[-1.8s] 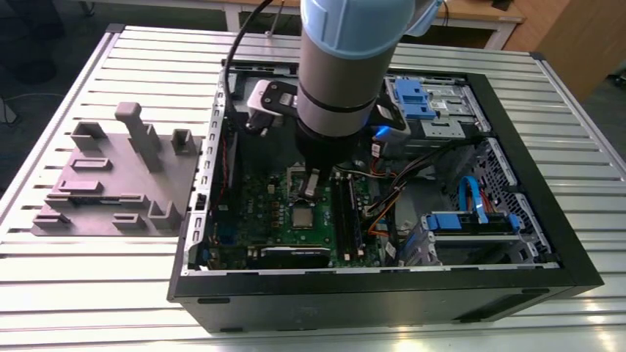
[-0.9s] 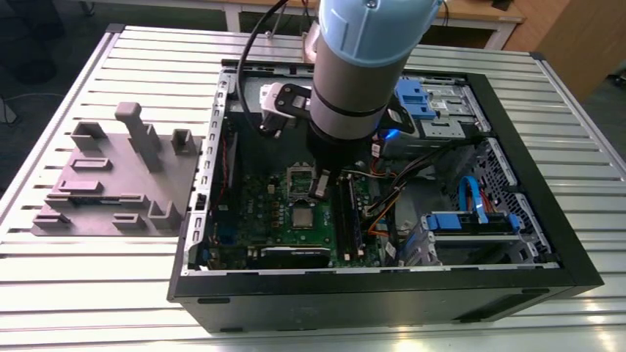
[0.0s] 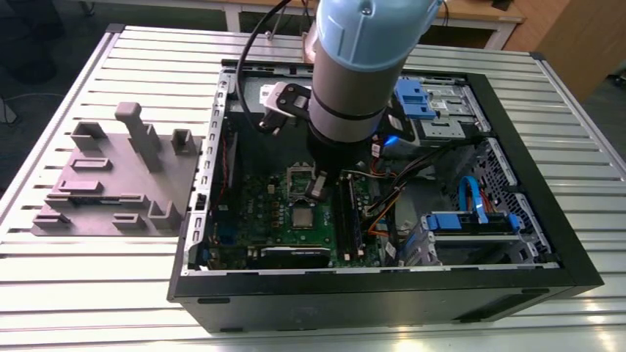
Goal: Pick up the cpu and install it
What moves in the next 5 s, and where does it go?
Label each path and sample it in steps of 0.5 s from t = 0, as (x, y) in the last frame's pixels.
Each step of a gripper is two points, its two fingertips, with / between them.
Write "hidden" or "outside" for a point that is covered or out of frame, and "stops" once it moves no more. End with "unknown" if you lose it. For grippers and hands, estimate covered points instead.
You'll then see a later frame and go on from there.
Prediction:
gripper: (329, 190)/(329, 190) (327, 186)/(327, 187) (327, 177)/(326, 178) (327, 176)/(326, 177) (327, 176)/(326, 177) (326, 171)/(326, 171) (326, 169)/(326, 169) (328, 170)/(328, 170) (329, 174)/(329, 175) stops

